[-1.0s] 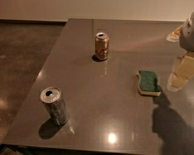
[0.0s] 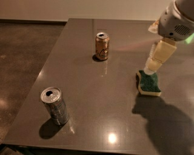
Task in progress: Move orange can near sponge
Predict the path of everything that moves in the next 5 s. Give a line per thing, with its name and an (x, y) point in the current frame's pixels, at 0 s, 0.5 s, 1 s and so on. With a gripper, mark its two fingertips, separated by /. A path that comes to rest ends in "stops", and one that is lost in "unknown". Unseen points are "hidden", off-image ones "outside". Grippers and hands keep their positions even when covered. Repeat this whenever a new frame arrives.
orange can: (102, 47) (102, 47) (102, 47) (102, 47) (102, 47) (103, 47) (106, 46) (115, 48) (123, 51) (127, 57) (131, 62)
robot gripper: (149, 72)/(150, 30) (124, 63)/(131, 27) (104, 57)/(115, 26) (96, 53)/(107, 26) (95, 50)/(103, 32) (97, 47)/(102, 36) (101, 46)/(106, 36) (110, 47)/(115, 37) (118, 51)/(123, 40) (122, 56)/(127, 45) (127, 61)/(131, 50)

